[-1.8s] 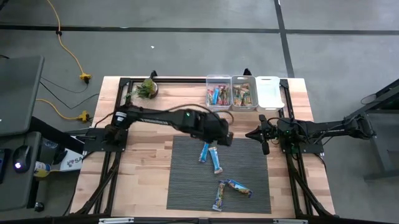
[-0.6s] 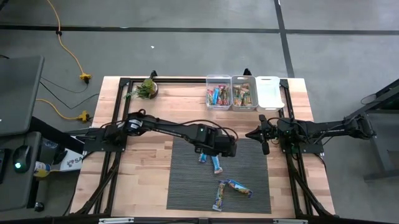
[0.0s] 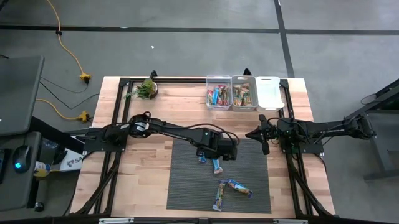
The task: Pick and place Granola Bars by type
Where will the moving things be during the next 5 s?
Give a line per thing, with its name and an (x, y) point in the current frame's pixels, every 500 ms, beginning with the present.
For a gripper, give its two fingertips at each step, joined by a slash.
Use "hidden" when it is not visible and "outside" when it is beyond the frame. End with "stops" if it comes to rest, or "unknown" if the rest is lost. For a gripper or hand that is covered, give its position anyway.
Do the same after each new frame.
robot's left gripper: (217, 156)/(226, 157) (211, 155)/(220, 157) (212, 156)/(223, 157) (211, 156)/(222, 157) (211, 160)/(222, 160) stops

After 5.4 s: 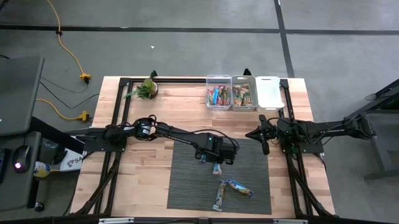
light blue and white granola bar: (217, 161) (237, 163) (256, 165) (269, 141) (267, 116) (258, 100) (249, 85) (241, 88) (240, 90) stops
robot's left gripper: (217, 161)/(218, 161) (224, 160)/(225, 160) (255, 166)/(255, 167) (271, 147)/(270, 147) (269, 96)/(269, 96) (252, 63)/(253, 63) (249, 78)/(249, 78) (241, 88)/(242, 88) (240, 90)/(241, 90) (240, 92)/(241, 92) (240, 93)/(243, 92)

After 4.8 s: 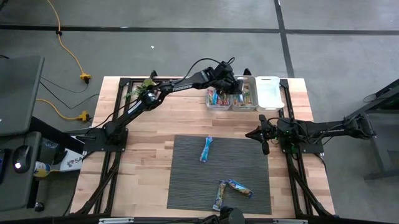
robot's left gripper: (241, 93)/(242, 92) (241, 91)/(246, 90) (250, 83)/(254, 80) (250, 68)/(253, 67) (232, 75)/(236, 77) (212, 91)/(220, 95) (202, 107)/(212, 110) (203, 116)/(213, 121) (188, 111)/(198, 117) (172, 111)/(181, 118) (171, 110)/(172, 119)

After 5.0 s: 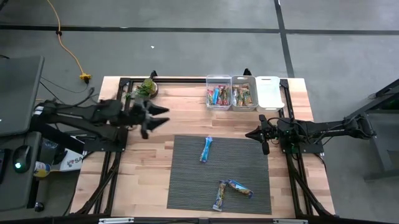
robot's left gripper: (171, 110)/(172, 119) (151, 113)/(150, 121) (152, 120)/(150, 129) (155, 126)/(152, 136) (159, 126)/(158, 135) stops
robot's right gripper: (245, 136)/(245, 136) (245, 136)/(245, 136) (245, 136)/(245, 136) (245, 136)/(245, 136) (245, 136)/(245, 136) (245, 136)/(245, 136) (245, 136)/(245, 136) (245, 131)/(245, 131) (240, 122)/(240, 122) (223, 127)/(223, 127) (218, 138)/(214, 133)

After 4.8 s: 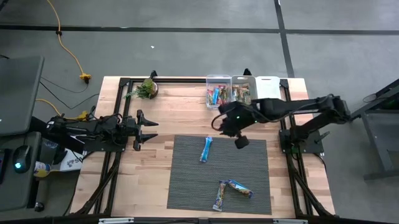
robot's right gripper: (220, 134)/(218, 132) (215, 142)/(211, 137) (210, 147)/(205, 143) (211, 153)/(205, 150) (207, 152)/(202, 148) (209, 152)/(203, 148) (208, 155)/(201, 151) (210, 154)/(204, 150) (205, 152)/(202, 149) (202, 152)/(201, 150) (186, 154)/(185, 151)

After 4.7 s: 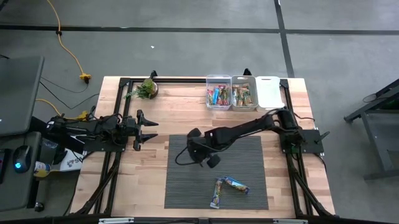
bright blue granola bar: hidden hidden (170, 155) (180, 107) (229, 57) (257, 58) (259, 80) (263, 93) stops
robot's right gripper: (197, 152)/(196, 149) (181, 158)/(179, 156) (171, 156)/(169, 153) (182, 108)/(182, 105) (231, 60)/(232, 58) (253, 58)/(254, 57) (256, 83)/(258, 83) (262, 89)/(263, 89) (261, 89)/(265, 91) (244, 77)/(247, 77) (239, 89)/(240, 86)

